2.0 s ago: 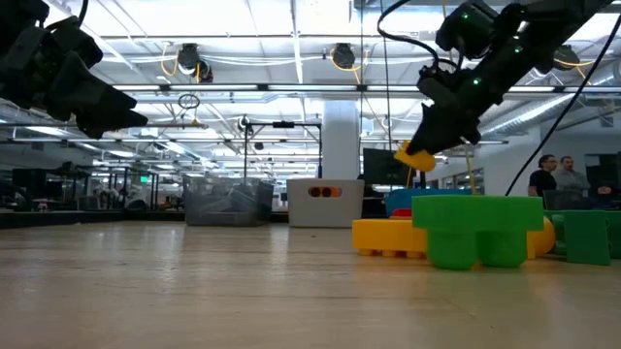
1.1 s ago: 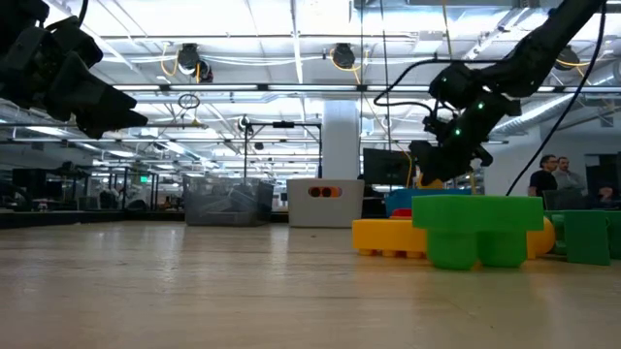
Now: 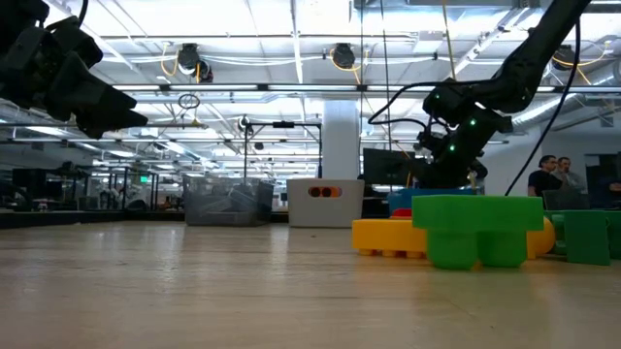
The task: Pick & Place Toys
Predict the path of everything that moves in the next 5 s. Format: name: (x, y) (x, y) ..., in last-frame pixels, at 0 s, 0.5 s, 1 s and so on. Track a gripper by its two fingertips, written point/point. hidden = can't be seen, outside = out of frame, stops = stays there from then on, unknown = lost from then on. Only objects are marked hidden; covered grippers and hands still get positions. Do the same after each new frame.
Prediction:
small blue toy block: hidden hidden hidden hidden hidden hidden hidden hidden hidden (434, 188) (421, 161)
robot's right gripper: (421, 198)/(435, 196) (398, 151)/(411, 151) (392, 138)/(397, 141) (419, 164)/(418, 165) (440, 202)/(428, 194) (451, 218)/(439, 218) (452, 197)/(436, 198) (452, 217)/(437, 214) (455, 230)/(443, 227) (450, 214)/(444, 213) (418, 154)/(420, 154)

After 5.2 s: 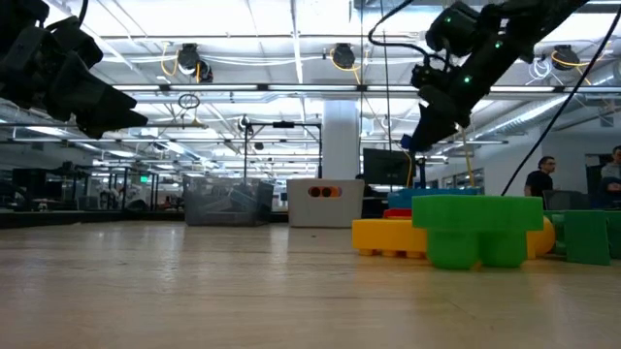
small blue toy block: (413, 143) (427, 174) hidden hidden hidden hidden hidden hidden hidden hidden hidden
robot's right gripper: (411, 148)/(417, 149) (422, 185)/(431, 187) (428, 205)/(438, 205) (416, 188)/(429, 189) (370, 111)/(371, 128) (370, 70)/(364, 95) (396, 188)/(389, 191) (394, 208)/(393, 202) (393, 207)/(396, 207) (403, 231)/(405, 228) (399, 225)/(402, 224)

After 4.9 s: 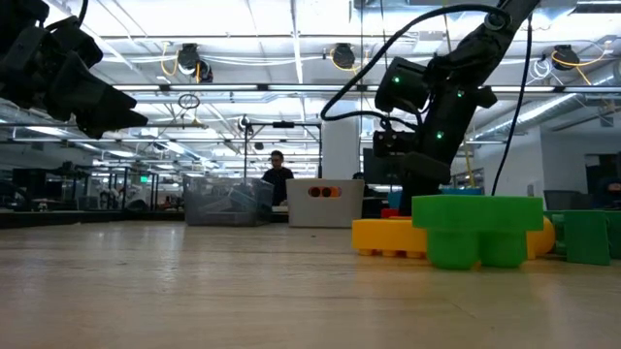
red toy block: (405, 221) (406, 221) (395, 158) (416, 160) (429, 162) hidden hidden hidden hidden hidden hidden
robot's right gripper: (400, 227)/(403, 225) (399, 223)/(401, 221) (385, 158)/(388, 161) (409, 152)/(417, 153) (426, 177)/(436, 177) (426, 204)/(436, 203) (424, 206)/(435, 204) (421, 201)/(437, 199) (399, 151)/(411, 158) (392, 110)/(389, 125) (504, 162)/(486, 166)

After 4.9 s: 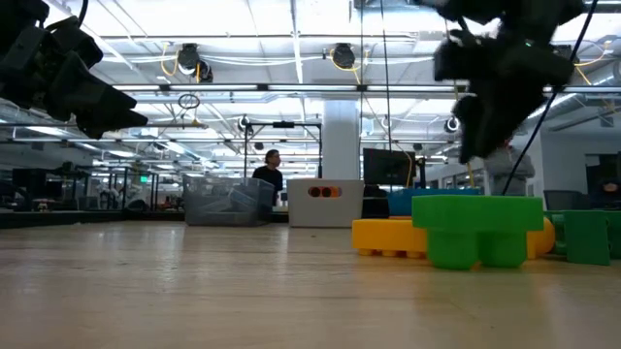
large blue toy block: hidden hidden hidden hidden hidden (527, 198) (482, 167) (442, 157) (430, 168) (425, 185) hidden
robot's right gripper: (479, 152)/(463, 160) (558, 195)/(529, 195) (556, 194)/(528, 198) (574, 235)/(543, 231) (567, 234)/(549, 232) (555, 215)/(540, 216) (496, 171)/(495, 176) (437, 152)/(444, 158) (442, 174)/(450, 176) (437, 190)/(442, 189) (416, 169)/(421, 169)

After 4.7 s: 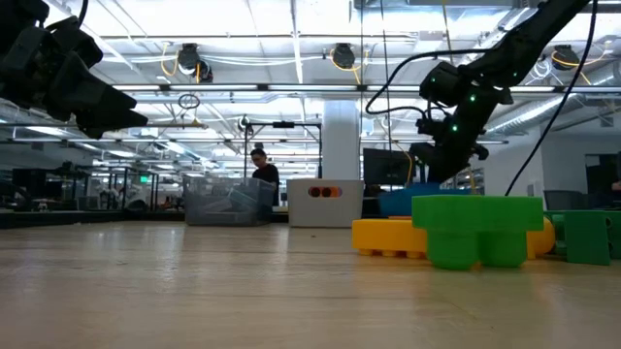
dark blue toy block: hidden hidden hidden hidden hidden hidden hidden hidden hidden (536, 182) (453, 154)
orange toy block: hidden hidden hidden hidden hidden hidden (582, 218) (583, 212) (584, 206) stops
robot's right gripper: (432, 186)/(436, 185) (413, 166)/(418, 165) (391, 165)/(396, 167) (362, 114)/(358, 130) (517, 88)/(483, 125) outside outside outside (618, 207)/(617, 210) (520, 177)/(523, 181) (434, 149)/(439, 153)

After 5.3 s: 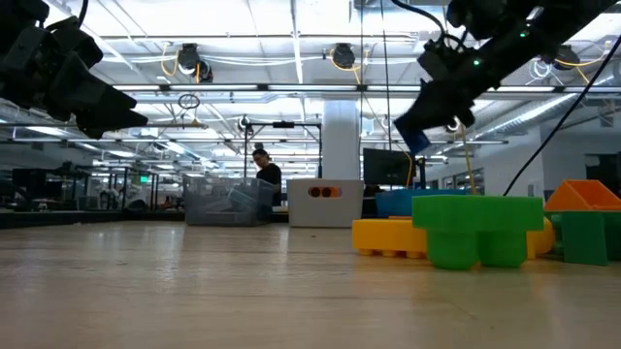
robot's right gripper: (402, 127)/(406, 131) (391, 127)/(396, 129) (398, 174)/(404, 175) (398, 193)/(404, 193) (389, 173)/(401, 175) (375, 128)/(383, 136) (384, 95)/(381, 111) (373, 58)/(367, 78) (430, 152)/(426, 157) (458, 211)/(454, 214) (451, 225)/(448, 227)

